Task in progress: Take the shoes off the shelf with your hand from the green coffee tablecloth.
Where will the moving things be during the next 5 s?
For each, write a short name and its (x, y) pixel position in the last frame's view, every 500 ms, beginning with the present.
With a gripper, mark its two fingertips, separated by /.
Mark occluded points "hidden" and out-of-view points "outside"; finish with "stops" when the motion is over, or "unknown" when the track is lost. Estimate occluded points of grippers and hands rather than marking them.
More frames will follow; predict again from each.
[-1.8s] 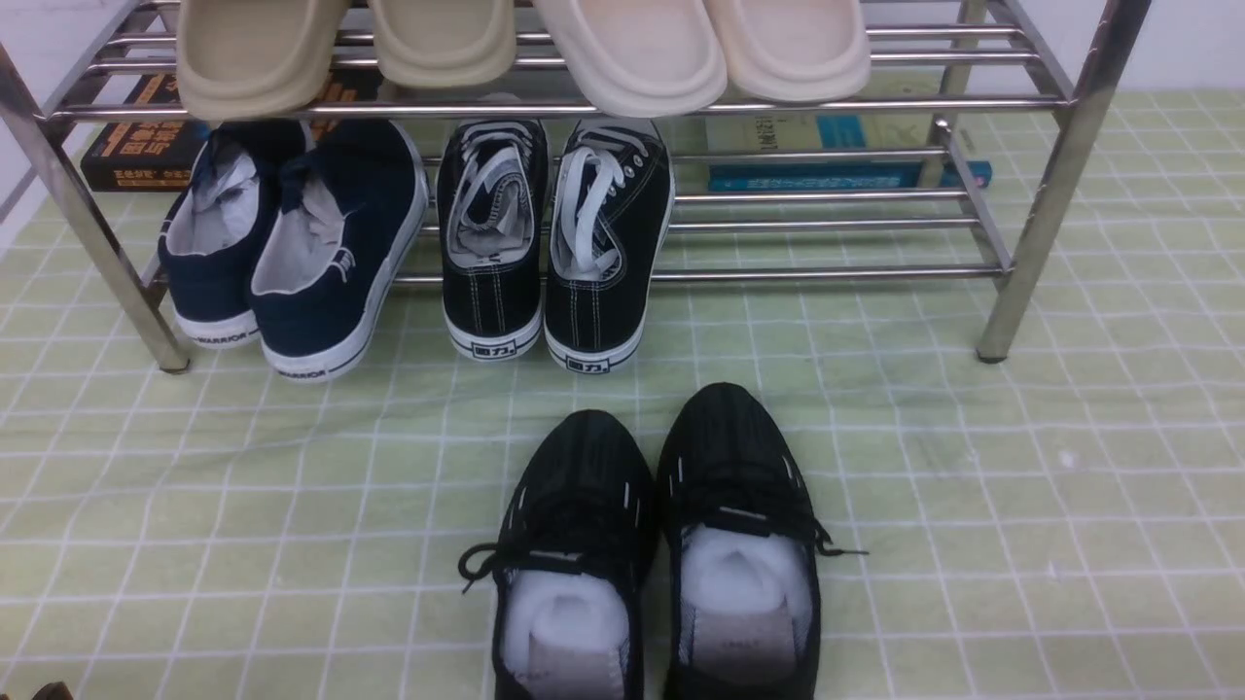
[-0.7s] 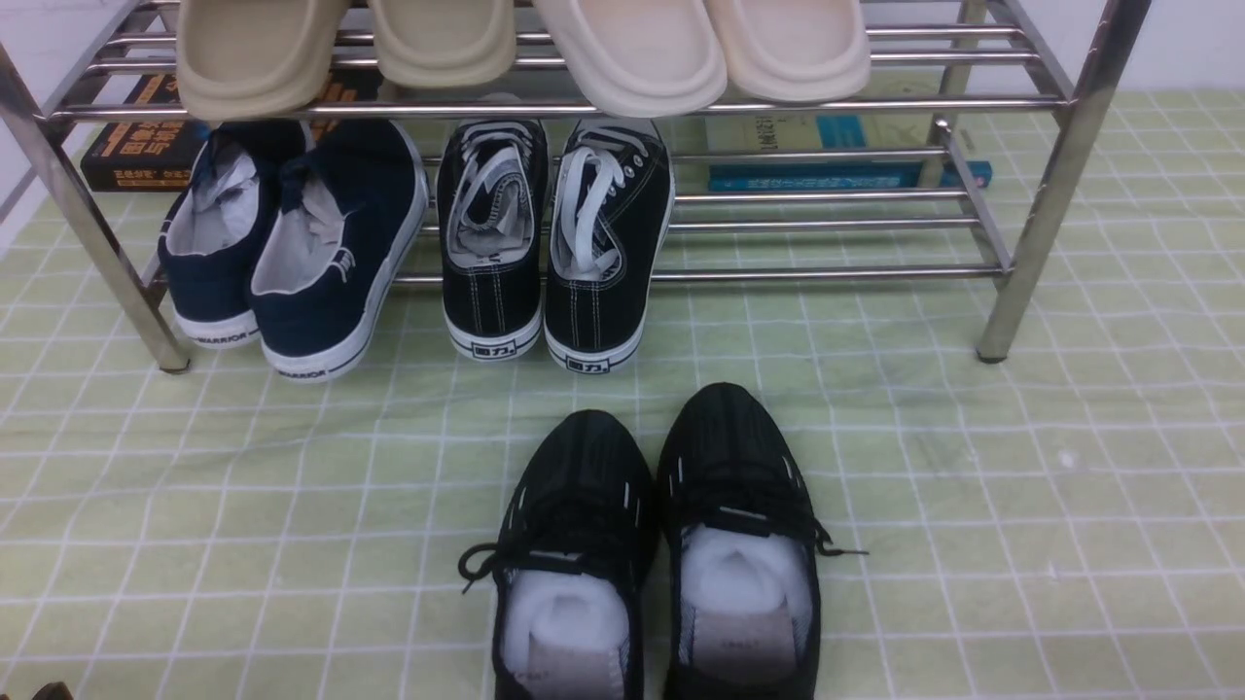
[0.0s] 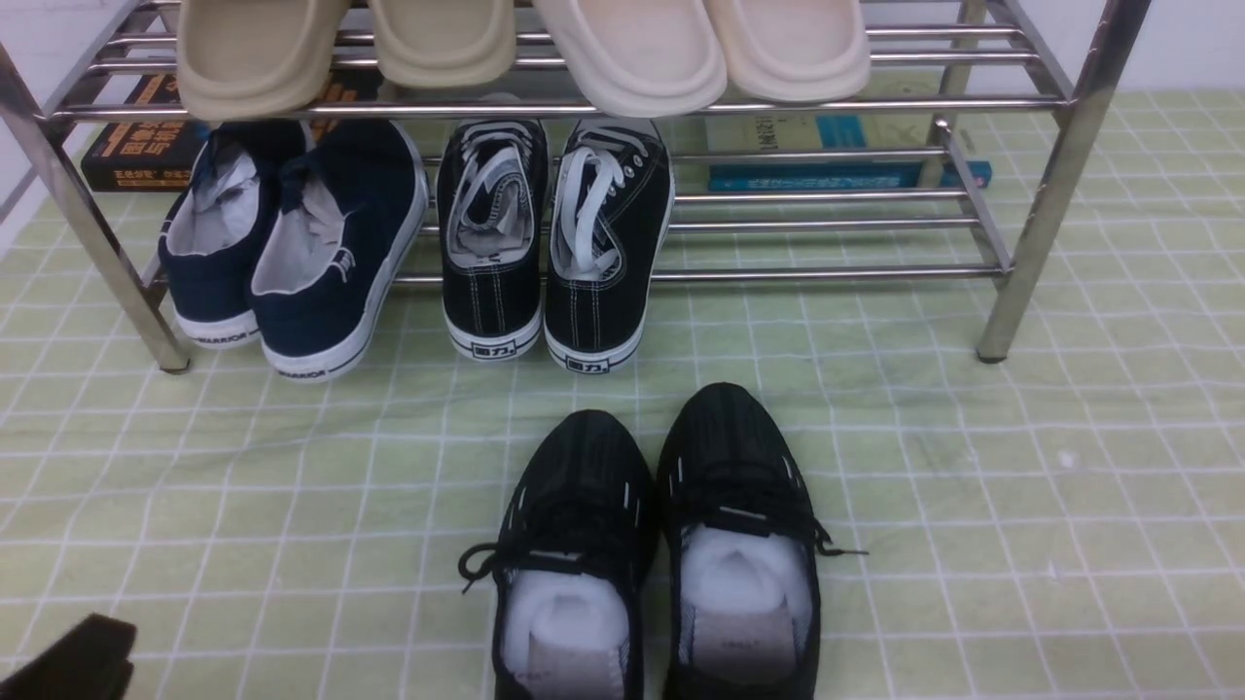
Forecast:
navy slip-on shoe: (233, 226) (233, 226) (233, 226) (233, 226) (233, 226) (193, 231) (124, 284) (81, 484) (173, 541) (217, 577) (229, 585)
robot's left gripper: (117, 661)/(118, 628) outside outside (66, 264)/(140, 234) (127, 252)/(190, 223) (162, 257)/(168, 254) outside outside (73, 614)/(81, 609) (111, 657)/(120, 650) (68, 682)/(150, 630)

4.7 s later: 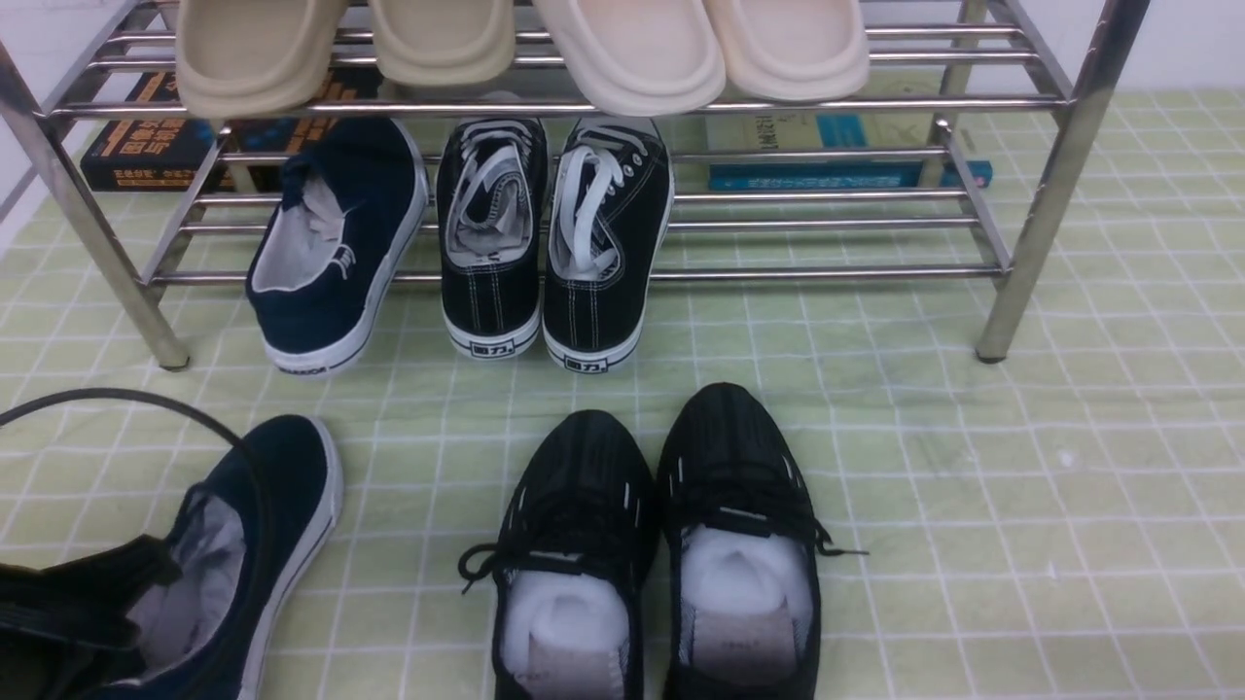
navy slip-on shoe: (339, 243) (339, 243) (339, 243) (339, 243) (337, 243) (322, 251) (268, 344) (260, 558) (375, 541) (357, 546) (377, 588)
robot's left gripper: (106, 666)/(130, 648) outside/(72, 567) (32, 447)/(32, 447) (143, 274)/(207, 244) (229, 266)/(287, 238) (261, 267)/(265, 265) (154, 313)/(159, 311) (158, 599)/(163, 596) (259, 540)/(264, 538) (289, 555)/(294, 552) (295, 613)/(302, 610)

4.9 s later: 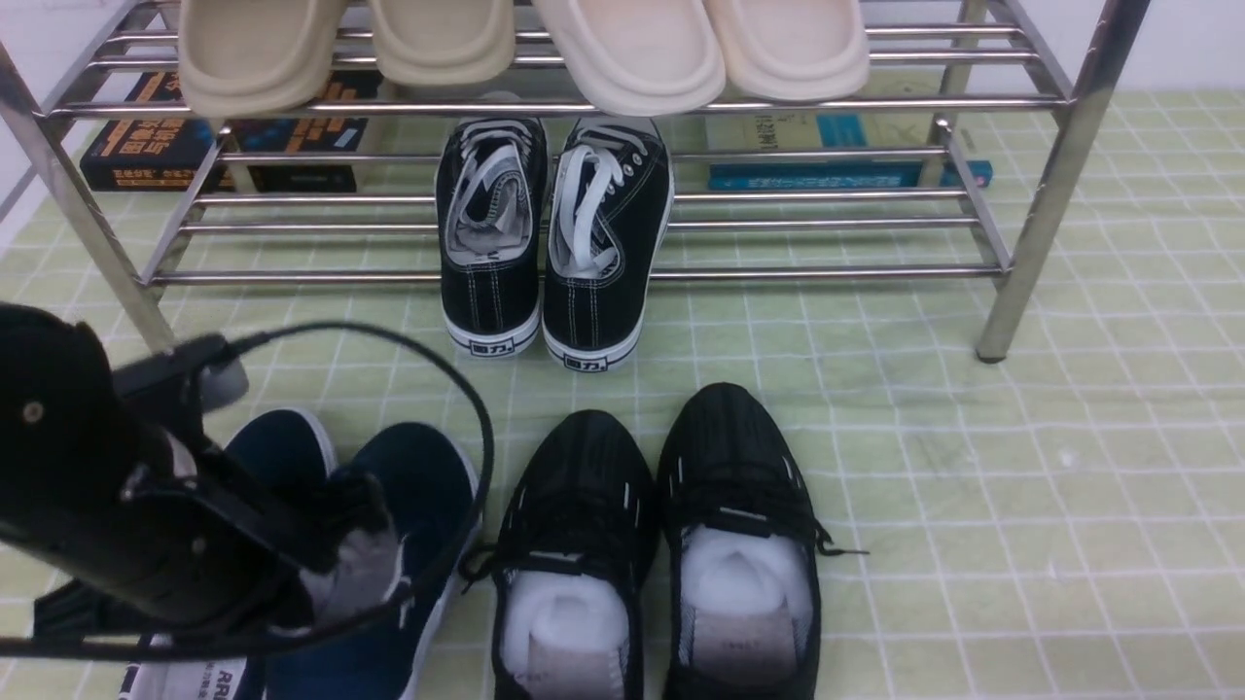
robot's left gripper: (298, 602)/(303, 600) (274, 620)/(342, 595) (45, 494)/(48, 494) outside (45, 645)/(49, 644) (177, 682)/(183, 683) (83, 694)/(90, 693) stops

